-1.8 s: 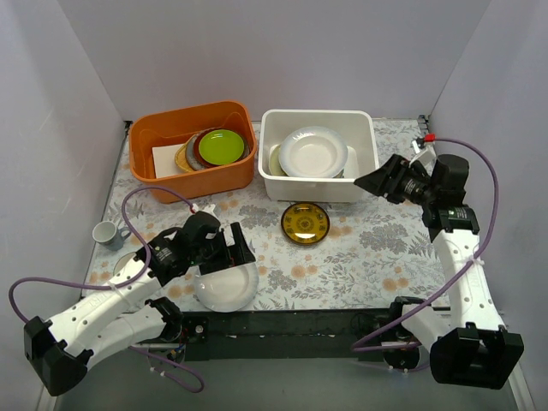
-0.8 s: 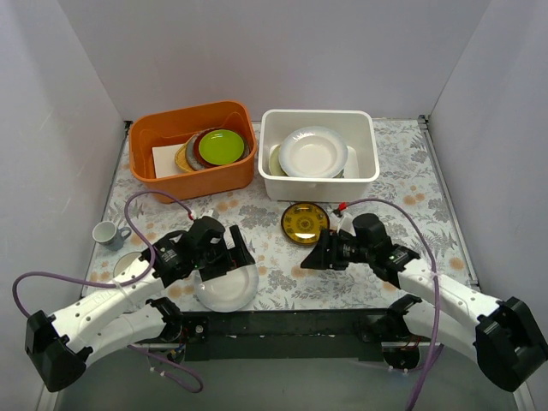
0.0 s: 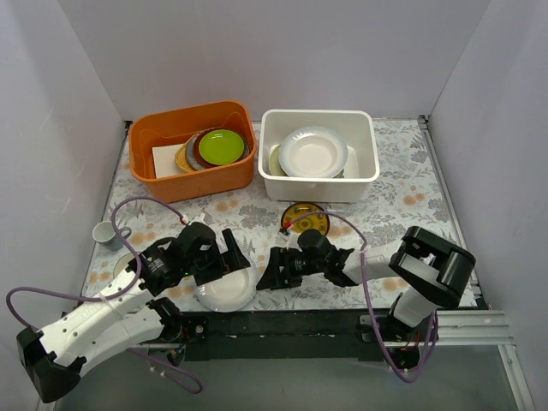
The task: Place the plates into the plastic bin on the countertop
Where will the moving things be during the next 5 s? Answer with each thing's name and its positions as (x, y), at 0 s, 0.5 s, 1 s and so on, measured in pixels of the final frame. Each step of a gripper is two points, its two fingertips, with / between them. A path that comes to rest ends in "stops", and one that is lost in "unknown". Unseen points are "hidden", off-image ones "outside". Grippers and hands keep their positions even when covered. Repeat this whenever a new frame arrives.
white deep plate: (226, 283) (225, 283) (225, 283) (226, 284) (235, 281) (255, 271) (275, 234) (297, 197) (302, 164) (314, 145) (317, 145)
robot's right gripper: (256, 287)/(269, 287) (246, 285)/(256, 286) (245, 285)/(250, 286) (247, 285)/(247, 285) (255, 282)/(255, 282) (276, 274)/(276, 274) (295, 245)/(295, 245) (317, 206)/(317, 206) (321, 174)/(321, 174) (332, 155)/(332, 155) (335, 154)/(335, 154)

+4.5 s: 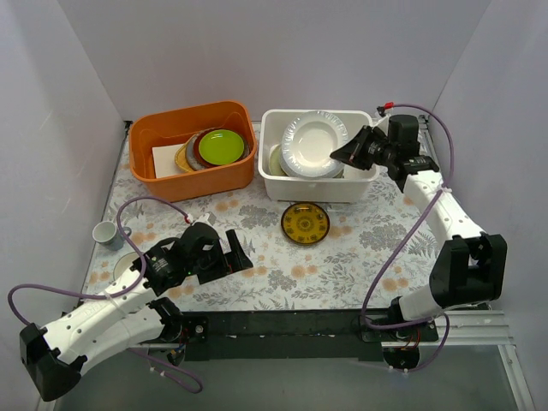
white deep plate: (315, 144) (318, 145) (314, 149) (311, 152) (309, 153) (309, 153) (306, 153) (302, 153) stops
yellow patterned plate: (305, 223) (305, 223) (305, 223) (305, 223) (305, 223) (305, 223) (305, 223) (305, 223) (308, 223) (311, 228) (312, 234)
robot's left gripper: (224, 274)/(252, 264) (225, 274)/(252, 265) (225, 274)/(252, 265) (225, 274)/(252, 265) (230, 270)/(257, 260) (239, 261)/(264, 250) (254, 258)/(273, 246) (275, 251)/(290, 242) (294, 241)/(300, 236) (297, 242)/(298, 241) (288, 250)/(289, 249)
robot's right gripper: (333, 155)/(333, 155) (335, 155)/(335, 155) (331, 160)/(331, 160) (329, 155)/(336, 161) (345, 144)/(356, 153) (350, 152)/(362, 158) (346, 213)/(358, 218) (343, 242)/(354, 247) (342, 253)/(353, 258) (341, 258)/(352, 264) (341, 260)/(352, 265)

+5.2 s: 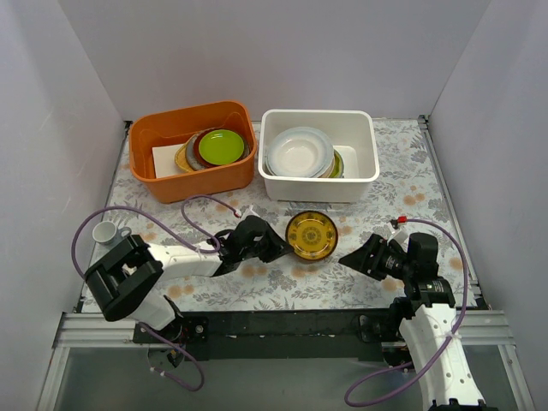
yellow patterned plate: (312, 235) (325, 248) (336, 254) (333, 255) (335, 254) (336, 236) (339, 188) (332, 146) (308, 140) (299, 146) (299, 151)
robot's left gripper: (291, 249)/(293, 248) (303, 260)/(304, 260) (311, 264)/(313, 264) (307, 265)/(308, 264) (295, 264)/(312, 259) (273, 265)/(302, 260) (261, 277)/(291, 272) (255, 284)/(286, 279) (250, 291)/(282, 288) stops
robot's right gripper: (340, 259)/(351, 265) (339, 256)/(349, 262) (343, 257)/(346, 259) (342, 259)/(343, 259) (344, 258)/(345, 258) (346, 241)/(347, 242) (349, 193)/(350, 193) (343, 143)/(344, 143) (318, 140)/(318, 140) (306, 153)/(307, 154) (308, 154)/(309, 155)

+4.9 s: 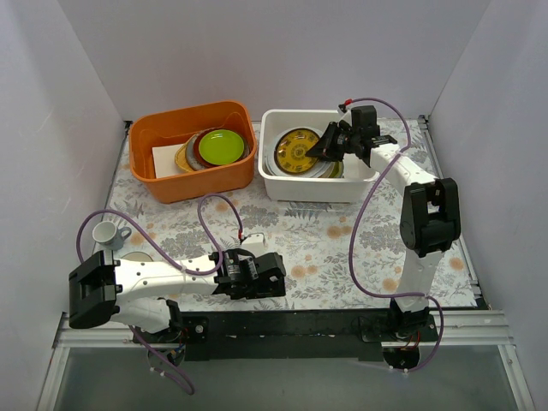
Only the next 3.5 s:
robot's left gripper: (249, 292)/(281, 290) (246, 293)/(279, 291) (244, 295)/(277, 291) (241, 299)/(274, 297) (245, 291)/(276, 287) (252, 274)/(282, 271) (266, 256)/(293, 251) (260, 241)/(285, 233)
robot's right gripper: (308, 154)/(309, 155) (305, 152)/(312, 156) (318, 148)/(330, 154) (333, 156)/(351, 161) (343, 203)/(366, 205) (341, 245)/(363, 248) (341, 247)/(362, 251) (343, 243)/(364, 248)

